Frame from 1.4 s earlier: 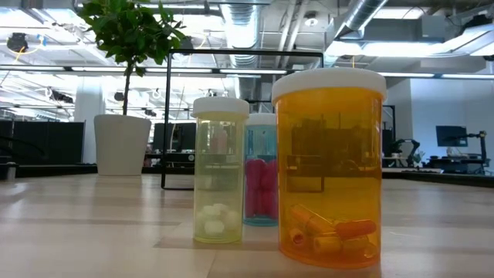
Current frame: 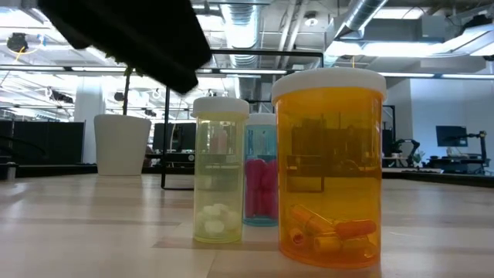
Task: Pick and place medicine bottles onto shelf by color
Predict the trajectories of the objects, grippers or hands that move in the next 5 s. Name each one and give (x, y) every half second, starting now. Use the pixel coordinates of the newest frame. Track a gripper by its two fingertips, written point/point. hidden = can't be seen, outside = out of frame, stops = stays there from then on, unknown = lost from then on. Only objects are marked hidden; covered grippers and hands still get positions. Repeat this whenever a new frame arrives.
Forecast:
yellow bottle with white pills: (219, 170) (221, 170) (223, 170) (225, 170) (213, 153) hidden (286, 14) (270, 87) (255, 117) (245, 95) (234, 65)
robot's left gripper: (197, 84)/(209, 62) (222, 119)/(234, 110) (224, 128)/(236, 119) (225, 128)/(233, 122) (212, 93)/(220, 79) outside (279, 6)/outside (256, 82)/(264, 82) (261, 110)/(269, 110) (247, 94)/(253, 93) (224, 35)/(229, 31)
robot's right gripper: outside outside outside outside outside outside outside outside outside/(431, 4) outside/(426, 8) outside/(423, 7)

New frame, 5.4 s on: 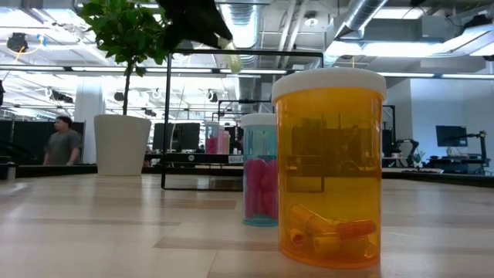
yellow bottle with white pills: (230, 55) (244, 98) (244, 111) (242, 126) (242, 125) (243, 120) (244, 116) (234, 117) (235, 123) (236, 129) (236, 134)
robot's left gripper: (226, 46)/(231, 39) (239, 89)/(245, 83) (240, 101)/(246, 97) (244, 113)/(249, 109) (243, 111)/(246, 108) (244, 110)/(245, 107) (246, 106)/(244, 104) (237, 106)/(233, 105) (237, 107)/(232, 105) (236, 118)/(230, 117) (239, 125)/(233, 125)
robot's right gripper: (415, 1)/(416, 10) (405, 10)/(408, 18) (400, 16)/(405, 22) (396, 19)/(403, 25) (395, 22)/(401, 26) (395, 22)/(401, 26) (396, 22)/(402, 27) (394, 22)/(401, 27) (391, 27)/(399, 31) stops

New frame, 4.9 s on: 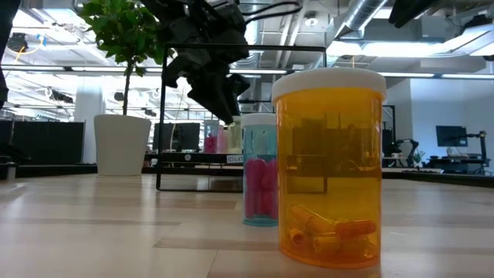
robot's left gripper: (239, 124)/(232, 124) (242, 125)/(237, 124) (246, 120)/(240, 119) (247, 87)/(242, 85) outside outside (277, 50)/(282, 8) (289, 49)/(276, 21) (277, 60)/(263, 37) (279, 86)/(268, 68) (270, 95)/(244, 68)
robot's right gripper: (391, 28)/(398, 32) (391, 28)/(398, 31) (391, 27)/(398, 31) (391, 27)/(398, 31) (391, 27)/(398, 31) (382, 21)/(390, 27) (398, 18)/(404, 29) (392, 14)/(397, 26) (365, 33)/(374, 44) outside/(397, 14) (416, 2)/(414, 20)

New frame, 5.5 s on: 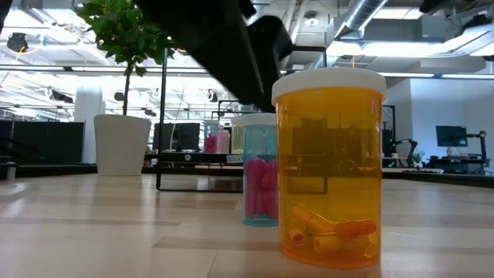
blue bottle with pink pills: (262, 170) (262, 170) (262, 170) (261, 169) (274, 128) hidden (261, 53) (244, 73) (226, 75) (212, 83) (197, 110)
robot's left gripper: (284, 116)/(258, 97) (285, 122)/(261, 110) (276, 147)/(254, 136) (274, 144)/(260, 138) (277, 120)/(268, 113) outside (284, 9)/outside (253, 72)/(252, 67) (222, 62)/(220, 55) (206, 82)/(204, 77) (196, 105)/(189, 102)
robot's right gripper: outside/(427, 17) outside/(429, 14) outside/(428, 14) outside/(426, 15) outside/(430, 15) outside/(447, 18) outside/(454, 16) (423, 15)/(418, 31) (401, 29)/(402, 41) (393, 35)/(396, 46) (389, 37)/(393, 48)

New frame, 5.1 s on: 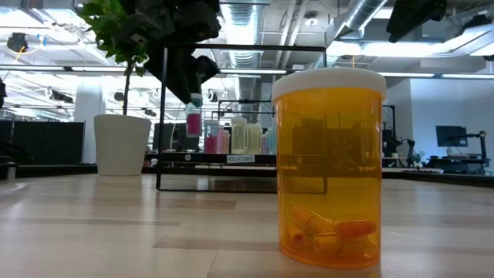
blue bottle with pink pills: (194, 115) (197, 124) (198, 130) (201, 132) (206, 133) stops
black metal shelf: (242, 128) (242, 128) (242, 128) (246, 128) (252, 128) stops
robot's left gripper: (199, 106)/(191, 103) (206, 107)/(197, 105) (202, 124)/(193, 121) (204, 127)/(196, 124) (217, 118)/(205, 112) (214, 57)/(202, 50) outside outside outside outside outside
robot's right gripper: (389, 37)/(393, 48) (389, 36)/(392, 47) (383, 31)/(386, 43) (379, 28)/(383, 41) (380, 28)/(383, 41) (379, 28)/(383, 40) (378, 27)/(382, 40) (377, 25)/(381, 39) stops

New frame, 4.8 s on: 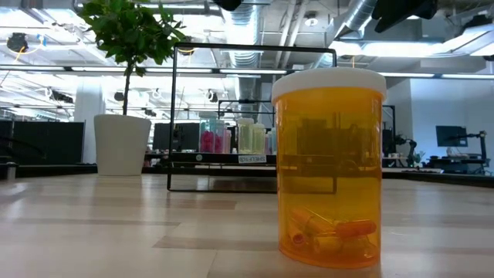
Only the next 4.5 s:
orange bottle with capsules: (329, 168) (329, 168) (326, 168) (323, 168) hidden hidden hidden (250, 77) (248, 111) (247, 120)
robot's left gripper: outside (360, 49)/outside (332, 148)/(406, 110) (331, 150)/(376, 133) (370, 106)/(420, 70) outside outside (254, 74)/(261, 72) (250, 112)/(256, 110) (251, 120)/(258, 118)
robot's right gripper: (374, 23)/(379, 37) (374, 23)/(378, 37) (373, 22)/(378, 36) (372, 20)/(376, 35) (372, 20)/(376, 35) (372, 20)/(376, 35) (370, 18)/(374, 33) (354, 38)/(360, 47) (357, 67)/(368, 66) (361, 103)/(370, 106)

